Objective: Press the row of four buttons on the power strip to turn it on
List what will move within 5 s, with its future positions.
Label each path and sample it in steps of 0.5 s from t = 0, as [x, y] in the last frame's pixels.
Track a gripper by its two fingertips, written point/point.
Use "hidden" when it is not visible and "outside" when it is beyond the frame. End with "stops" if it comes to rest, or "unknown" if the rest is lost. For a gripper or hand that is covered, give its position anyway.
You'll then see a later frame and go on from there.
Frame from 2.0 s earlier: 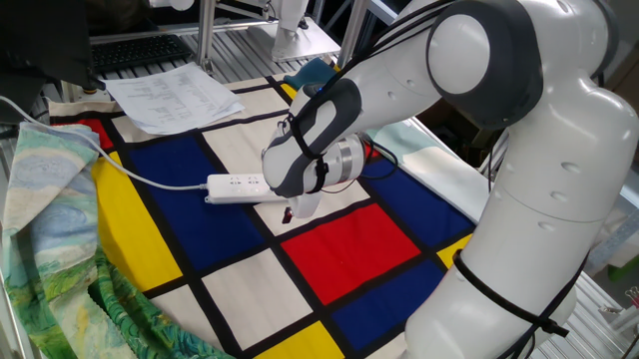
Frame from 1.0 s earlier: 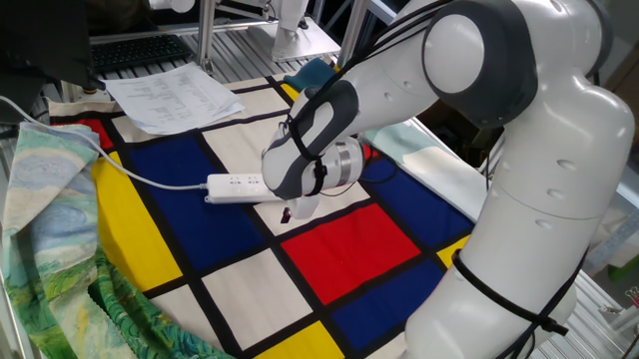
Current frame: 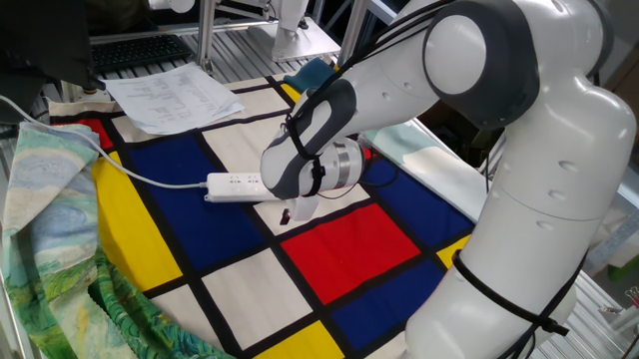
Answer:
robot gripper: [273, 190]/[284, 224] [272, 189]/[284, 223] [272, 189]/[284, 223] [274, 189]/[286, 222] [276, 188]/[287, 220] [278, 189]/[289, 221] [282, 188]/[293, 220] stops

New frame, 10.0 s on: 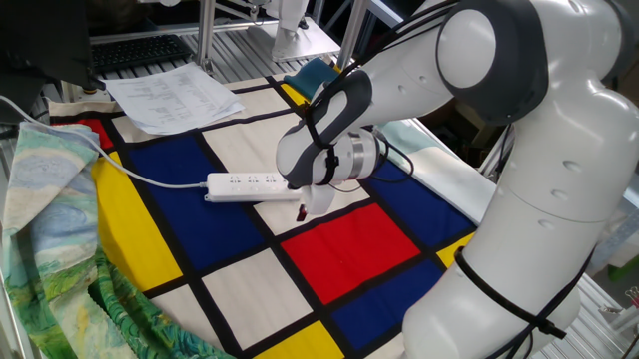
robot gripper: [291, 189]/[300, 221] [290, 190]/[299, 221] [290, 190]/[299, 221] [290, 190]/[300, 222] [290, 187]/[302, 218] [287, 184]/[307, 214] [284, 184]/[310, 212] [285, 182]/[315, 205] [286, 179]/[319, 197] [288, 177]/[323, 189] [289, 174]/[327, 181]

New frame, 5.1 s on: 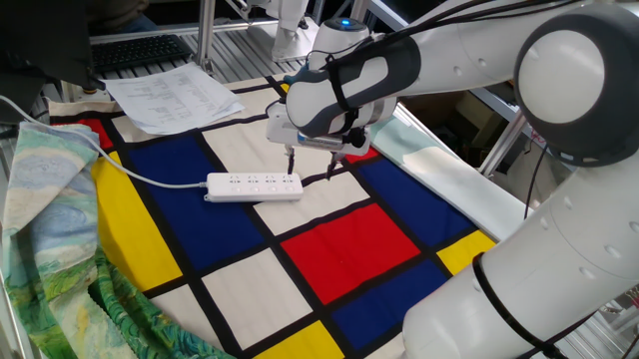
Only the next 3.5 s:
robot gripper: [290, 174]/[327, 179] [299, 175]/[318, 178] [305, 176]/[311, 177] [307, 175]/[311, 175] [309, 170]/[314, 171] [312, 166]/[317, 167] [315, 164]/[320, 165] [316, 164]/[321, 164]

